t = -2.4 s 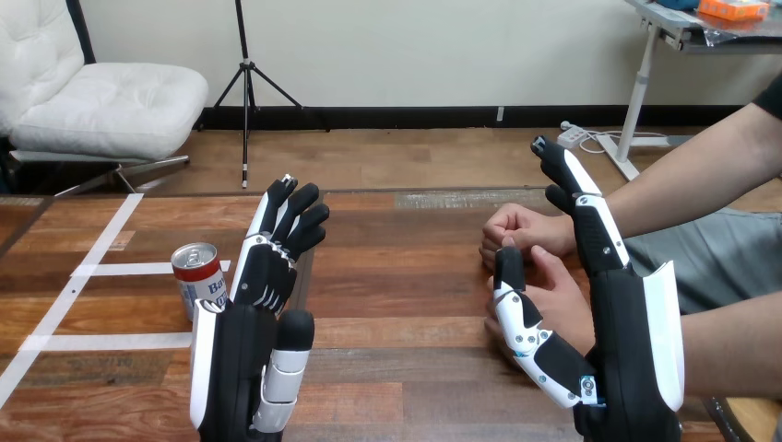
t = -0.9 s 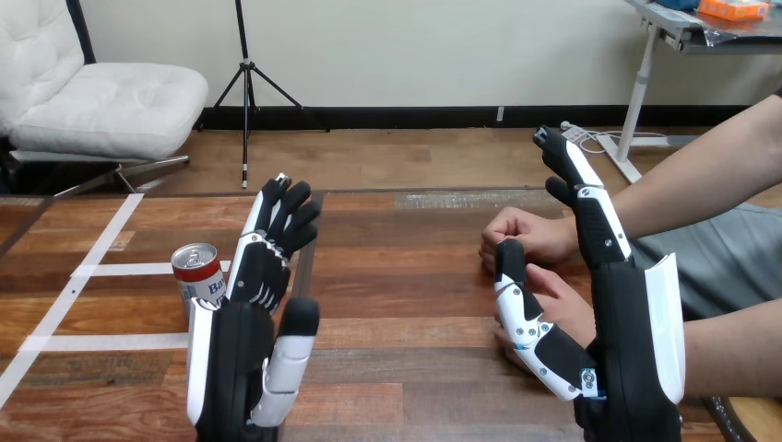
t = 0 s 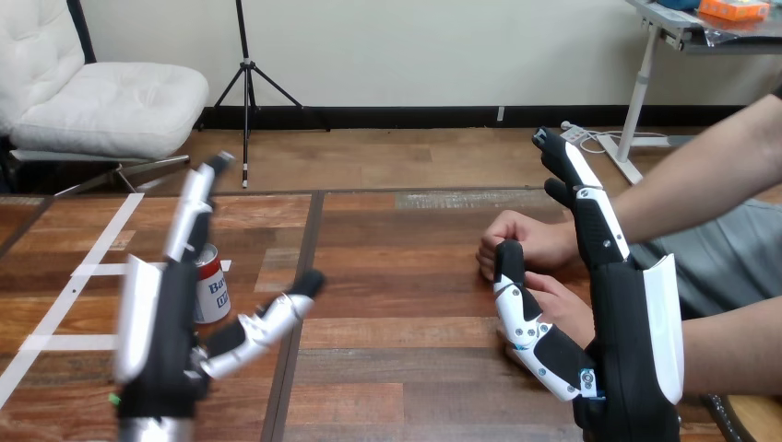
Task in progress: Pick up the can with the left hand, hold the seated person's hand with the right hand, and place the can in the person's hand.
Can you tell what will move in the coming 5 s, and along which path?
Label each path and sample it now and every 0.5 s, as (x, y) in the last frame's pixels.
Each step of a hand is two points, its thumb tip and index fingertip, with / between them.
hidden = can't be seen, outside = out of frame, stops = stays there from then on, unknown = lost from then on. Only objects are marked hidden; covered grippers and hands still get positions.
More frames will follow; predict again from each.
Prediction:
left robot hand: (319, 276)/(229, 158) (284, 255)/(188, 139) (265, 239)/(171, 122) (254, 224)/(165, 115) (254, 226)/(174, 121) (261, 230)/(188, 130) (268, 238)/(200, 147) (276, 252)/(212, 169) (275, 263)/(210, 182) (272, 273)/(205, 193) (269, 281)/(200, 202)
right robot hand: (508, 243)/(538, 133) (507, 246)/(535, 137) (510, 246)/(539, 138) (516, 242)/(542, 136) (514, 242)/(537, 137) (513, 242)/(534, 139) (511, 243)/(530, 141) (510, 244)/(527, 144) (512, 244)/(526, 147) (516, 244)/(526, 150) (518, 244)/(525, 153)
person's right hand (farther from camera): (497, 248)/(485, 247) (496, 251)/(487, 249) (496, 255)/(487, 252) (494, 258)/(485, 254) (483, 260)/(478, 256) (485, 262)/(477, 259) stops
person's left hand (nearer to camera): (523, 275)/(502, 302) (520, 276)/(496, 301) (495, 271)/(478, 303) (492, 266)/(475, 294) (489, 267)/(477, 285) (490, 272)/(477, 288) stops

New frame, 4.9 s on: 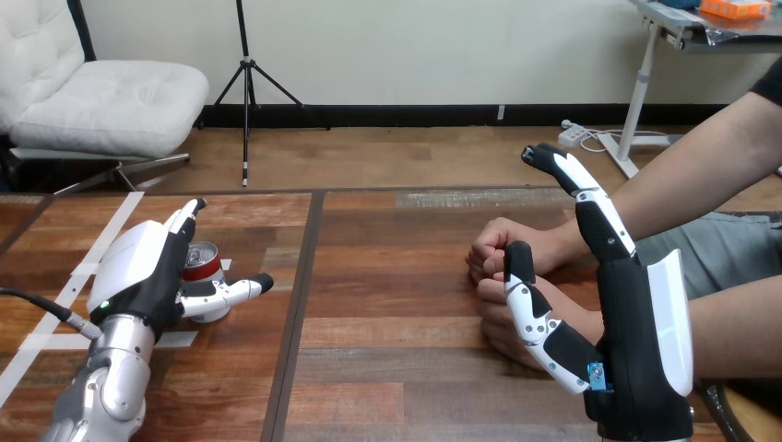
left robot hand: (270, 281)/(202, 201) (264, 284)/(194, 203) (258, 287)/(186, 204) (251, 291)/(178, 212) (246, 292)/(172, 215) (243, 286)/(168, 217) (240, 291)/(170, 223) (243, 292)/(171, 225) (247, 291)/(172, 226) (252, 290)/(174, 227) (259, 282)/(185, 225)

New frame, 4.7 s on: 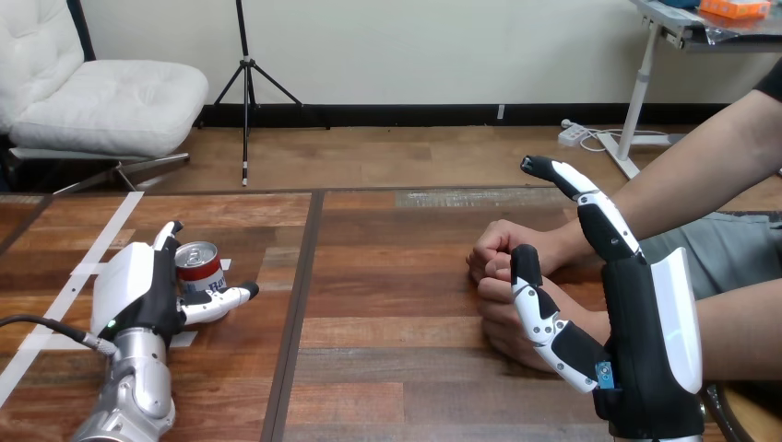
red and white beverage can: (202, 283) (202, 283) (203, 283) (213, 292) (219, 297) (220, 298) (220, 298) (221, 298) (227, 294) (241, 283) (255, 272)
left robot hand: (257, 287)/(181, 225) (260, 278)/(189, 225) (263, 274)/(199, 226) (254, 271)/(208, 230) (259, 274)/(218, 240) (261, 275)/(221, 243) (262, 275)/(221, 243) (262, 276)/(222, 244) (267, 271)/(226, 240) (277, 259)/(236, 228) (288, 248)/(245, 216)

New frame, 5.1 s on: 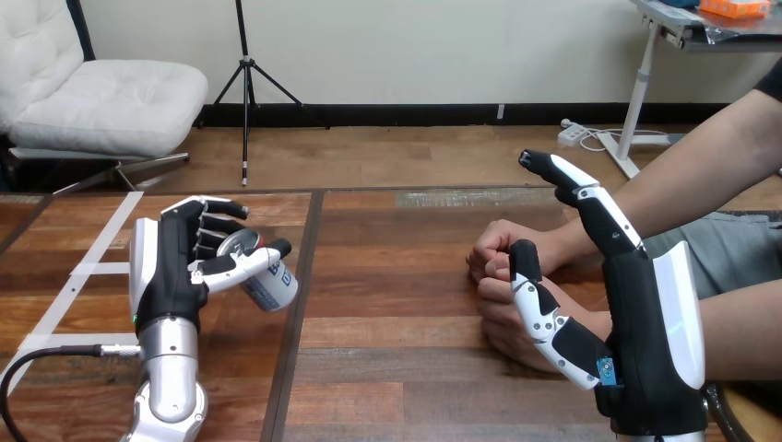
red and white beverage can: (258, 270) (262, 267) (266, 266) (268, 267) (271, 268) (272, 270) (279, 270) (284, 271) stops
left robot hand: (290, 245)/(247, 214) (294, 239)/(252, 202) (299, 236)/(257, 195) (303, 236)/(262, 193) (307, 236)/(267, 192) (313, 236)/(272, 191) (318, 237)/(279, 191) (323, 238)/(284, 193) (325, 239)/(287, 195) (327, 239)/(289, 194) (331, 238)/(293, 194)
right robot hand: (523, 242)/(522, 158) (518, 244)/(519, 158) (521, 266)/(522, 174) (537, 318)/(536, 211) (554, 371)/(550, 248) (591, 383)/(580, 262) (617, 376)/(598, 261) (633, 378)/(608, 270) (642, 385)/(617, 284) (650, 389)/(623, 293) (651, 387)/(625, 298)

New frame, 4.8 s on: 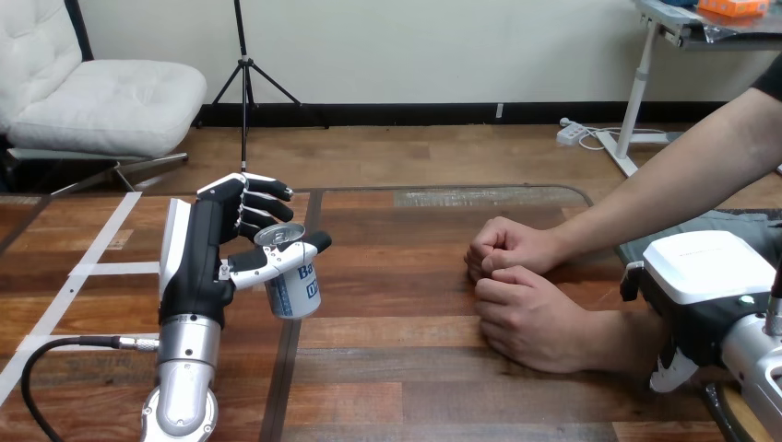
right robot hand: (653, 388)/(626, 295) (649, 385)/(623, 302) (637, 365)/(622, 300) (626, 363)/(618, 311) (618, 364)/(606, 304) (613, 389)/(584, 308) (613, 397)/(582, 307) (612, 405)/(581, 305) (606, 390)/(582, 306) (604, 386)/(590, 311) (603, 390)/(591, 315)

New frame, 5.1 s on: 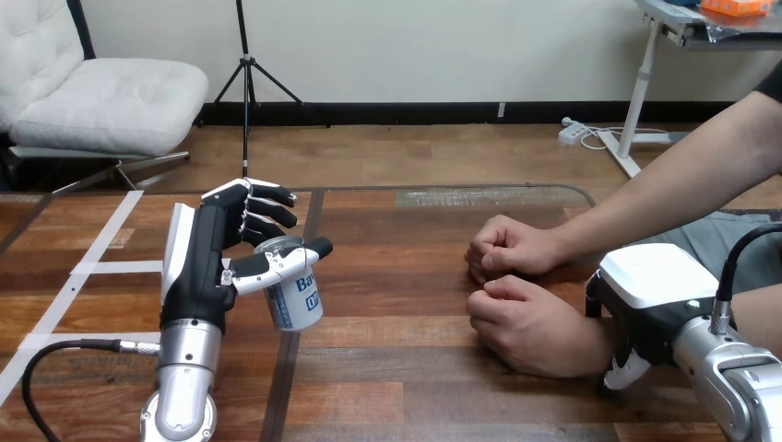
red and white beverage can: (290, 283) (290, 283) (290, 283) (291, 284) (291, 284) (290, 282) (291, 282) (292, 282) (295, 283) (311, 289) (328, 292)
left robot hand: (330, 245)/(295, 200) (330, 245)/(295, 200) (331, 246)/(296, 200) (332, 247)/(298, 201) (332, 247)/(298, 201) (331, 244)/(297, 199) (333, 245)/(299, 199) (335, 245)/(301, 198) (338, 246)/(305, 198) (355, 252)/(323, 203) (371, 255)/(341, 206)
right robot hand: (602, 391)/(591, 315) (604, 391)/(594, 314) (604, 391)/(595, 314) (605, 391)/(595, 314) (605, 386)/(596, 311) (604, 385)/(595, 310) (599, 380)/(592, 307) (595, 376)/(588, 304) (590, 370)/(584, 300) (583, 358)/(576, 288) (577, 350)/(568, 280)
person's left hand (nearer to camera): (484, 287)/(469, 305) (485, 286)/(470, 304) (486, 286)/(471, 303) (489, 284)/(474, 302) (491, 280)/(475, 298) (490, 280)/(474, 298) (482, 279)/(462, 299) (474, 278)/(450, 301) (466, 275)/(437, 301) (453, 265)/(421, 302) (442, 259)/(408, 304)

